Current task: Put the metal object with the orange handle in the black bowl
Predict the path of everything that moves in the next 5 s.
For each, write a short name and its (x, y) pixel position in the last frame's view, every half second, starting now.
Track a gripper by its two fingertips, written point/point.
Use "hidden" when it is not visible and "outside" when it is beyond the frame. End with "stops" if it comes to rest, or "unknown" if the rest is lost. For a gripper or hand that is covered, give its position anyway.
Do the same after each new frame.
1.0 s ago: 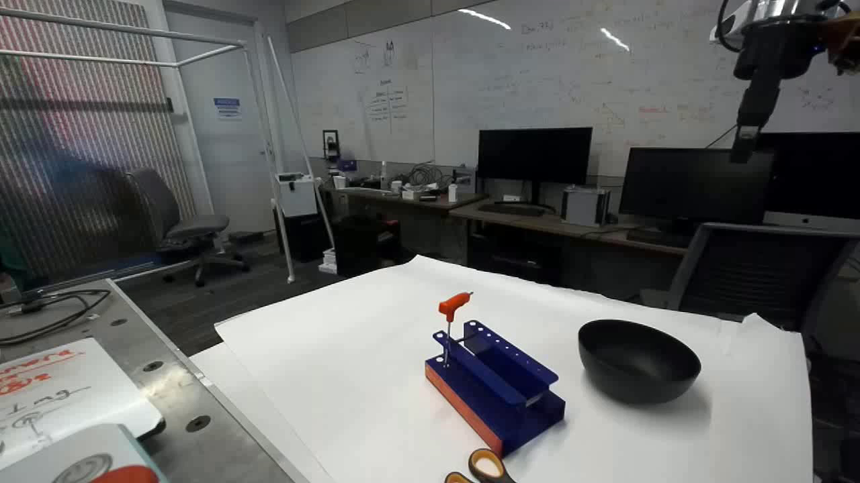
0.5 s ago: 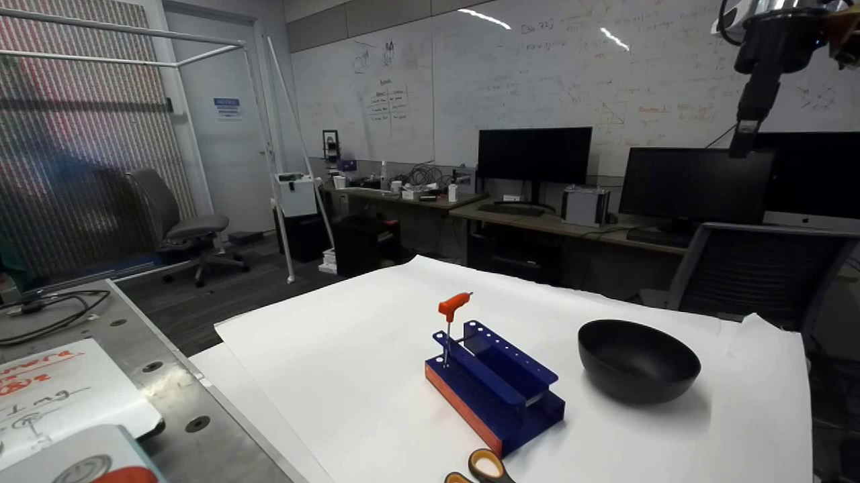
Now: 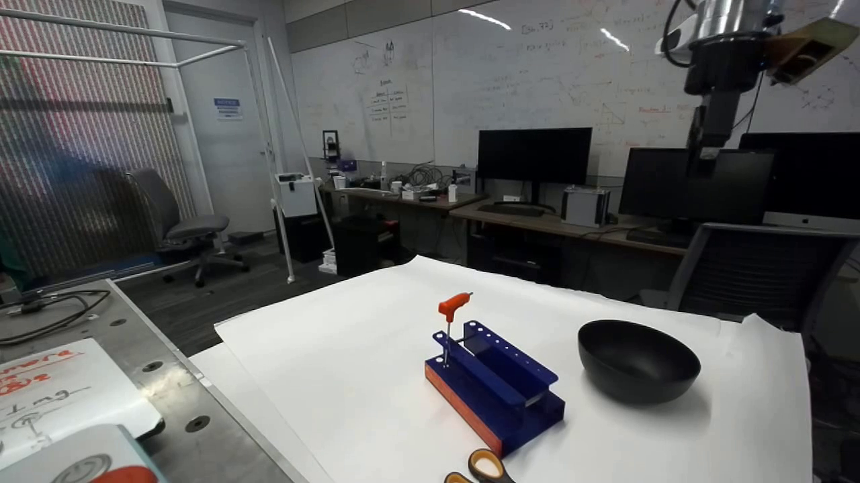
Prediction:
orange-handled hex key: (453, 319) (453, 319) (453, 319) (453, 319) (453, 319) (453, 319) (453, 319) (454, 318) (455, 313) (468, 279) (532, 237)
gripper: (692, 179)/(702, 181) (581, 231)/(588, 248) (531, 254)/(513, 278) (525, 280)/(484, 297) (524, 283)/(478, 295) (526, 281)/(472, 286) (496, 292)/(442, 293) (478, 309)/(446, 310) (462, 310)/(449, 311) (460, 276)/(448, 276) (551, 208)/(538, 212)

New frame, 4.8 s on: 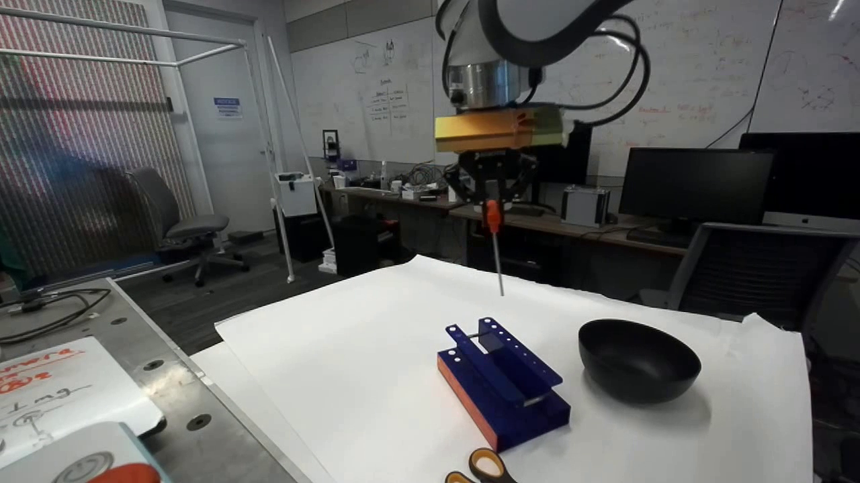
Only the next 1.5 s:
orange-handled hex key: (494, 235) (589, 240) (606, 289) (617, 338)
gripper: (501, 222)/(488, 224) (595, 220)/(582, 225) (605, 283)/(593, 288) (609, 314)/(589, 322)

